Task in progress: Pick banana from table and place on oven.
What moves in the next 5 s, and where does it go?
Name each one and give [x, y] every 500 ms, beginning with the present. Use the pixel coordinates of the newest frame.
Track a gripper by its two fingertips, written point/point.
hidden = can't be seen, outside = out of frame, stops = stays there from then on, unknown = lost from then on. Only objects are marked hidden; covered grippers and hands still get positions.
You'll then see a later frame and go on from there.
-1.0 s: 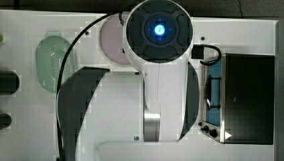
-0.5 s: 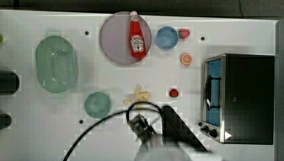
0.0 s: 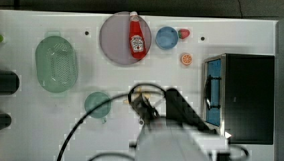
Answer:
peeled yellow banana: [138, 98] [138, 98] [138, 98] hidden hidden hidden [137, 78] [148, 85] [191, 86] [234, 87] [244, 90]
gripper: [168, 134]/[146, 106] [162, 111]/[147, 90] [154, 105]/[141, 88] [144, 112]/[132, 98] [137, 108]/[128, 99] [137, 102]/[132, 97] [137, 91]/[132, 85] [155, 97]/[148, 88] [208, 96]/[201, 85] [241, 107]/[234, 100] [262, 110]/[254, 105]

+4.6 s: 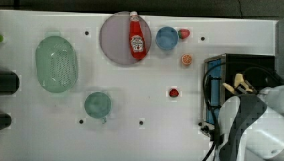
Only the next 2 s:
peeled yellow banana: [239, 87] [244, 90] [250, 94] [253, 94] hidden
gripper: [246, 107]/[239, 100] [263, 111]/[254, 105] [274, 112]/[253, 99] [266, 109]/[243, 96] [264, 99]/[235, 81]

